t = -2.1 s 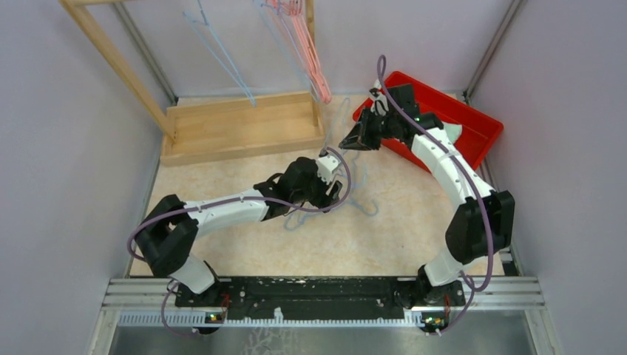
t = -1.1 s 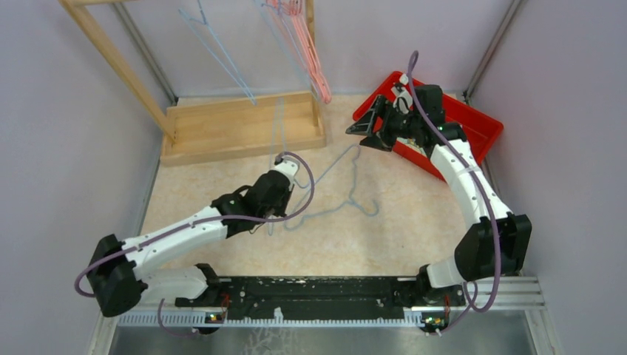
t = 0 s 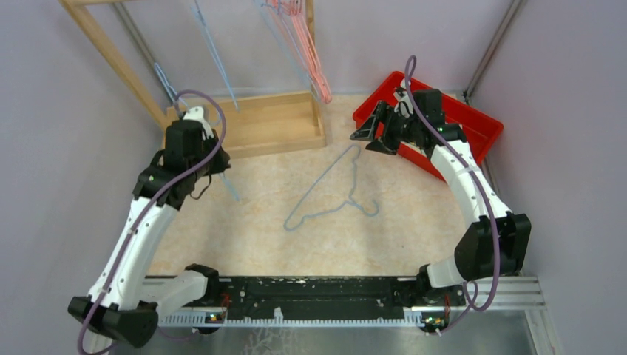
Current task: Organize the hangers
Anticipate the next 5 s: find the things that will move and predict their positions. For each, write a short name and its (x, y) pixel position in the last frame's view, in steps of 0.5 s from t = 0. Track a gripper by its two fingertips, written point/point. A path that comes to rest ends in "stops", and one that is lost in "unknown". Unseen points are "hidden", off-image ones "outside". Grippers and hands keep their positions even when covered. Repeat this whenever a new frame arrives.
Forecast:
blue wire hanger: (196, 132) (193, 65) (197, 51) (196, 42) (197, 35) (197, 28) (192, 27) (184, 28) (179, 36) (182, 40) (182, 40)
robot's left gripper: (227, 157)/(227, 157) (218, 83)/(218, 83) (211, 66)/(211, 66) (214, 58)/(214, 58) (215, 48)/(215, 48) (211, 35)/(211, 35) (207, 32)/(207, 32) (204, 30)/(204, 28) (203, 35)/(203, 32) (202, 46)/(202, 40) (189, 43)/(195, 35)
robot's right gripper: (352, 137)/(366, 146) (353, 133)/(367, 142) (351, 129)/(366, 138) (351, 125)/(365, 135) (352, 122)/(365, 132) (352, 116)/(366, 127) (351, 113)/(364, 124) (350, 117)/(362, 129) (349, 119)/(361, 131) (349, 126)/(360, 138) (348, 126)/(360, 138)

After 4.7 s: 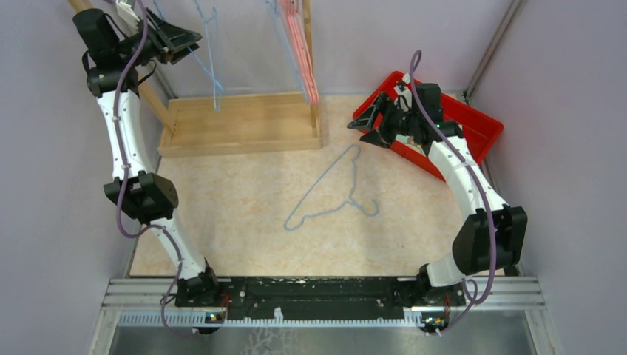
blue wire hanger: (185, 39) (179, 41) (177, 44) (178, 43) (177, 45) (177, 45) (189, 44) (208, 44) (232, 48) (259, 49) (266, 50)
blue wire hanger: (210, 48) (207, 50) (214, 48) (212, 48) (211, 48) (211, 48) (215, 46) (224, 46) (244, 48) (268, 49) (271, 50)
robot's left gripper: (196, 44)/(199, 36) (185, 50)/(194, 42) (182, 59)/(194, 50) (168, 56)/(184, 47) (145, 49)/(159, 42) (126, 27)/(133, 22) (154, 19)/(161, 16) (185, 4)/(193, 3) (224, 6)/(231, 6) (258, 8)/(270, 10) (247, 21)/(272, 25)

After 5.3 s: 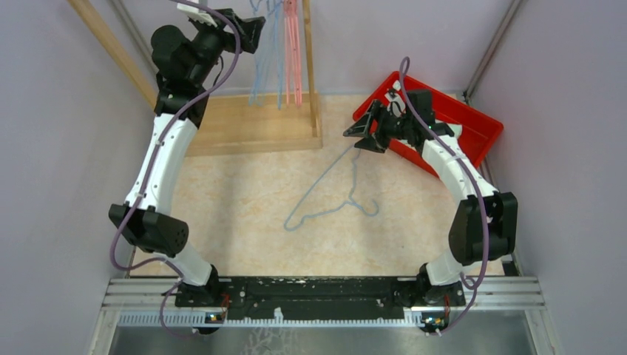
blue wire hanger: (333, 192) (333, 192) (333, 192) (335, 192) (339, 191) (334, 190) (330, 176) (331, 175) (331, 173) (324, 172) (287, 171)
robot's left gripper: (233, 10)/(263, 17) (213, 44)/(244, 49) (222, 113)/(250, 115) (248, 160)/(272, 165) (279, 183)/(302, 195) (309, 188)/(329, 206) (307, 195)/(326, 213) (297, 198)/(318, 214) (304, 200)/(312, 205) (303, 205)/(303, 205) (282, 211)/(282, 211)
robot's right gripper: (344, 134)/(355, 144) (355, 151)/(371, 158) (352, 170)/(368, 172) (353, 176)/(364, 176) (360, 175)/(360, 175) (352, 173)/(352, 173) (345, 156)/(345, 156) (344, 155)/(344, 155) (345, 149)/(345, 149) (345, 149)/(361, 152) (365, 132)/(383, 141)

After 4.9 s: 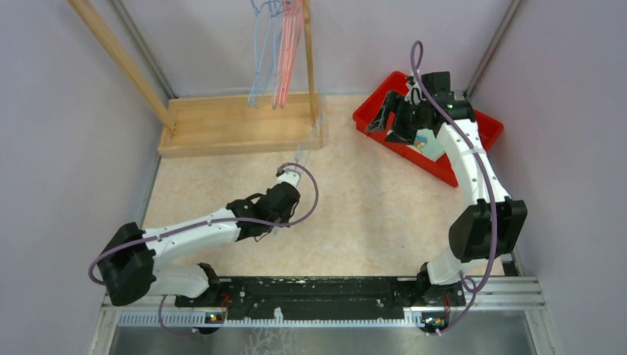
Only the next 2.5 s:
blue wire hanger: (297, 175) (227, 146) (212, 69) (208, 39) (209, 40) (215, 45)
robot's left gripper: (285, 212)/(285, 212) (236, 185)/(236, 185) (219, 106)/(219, 106) (220, 68)/(220, 68) (224, 73)/(224, 73) (209, 83)/(236, 81)

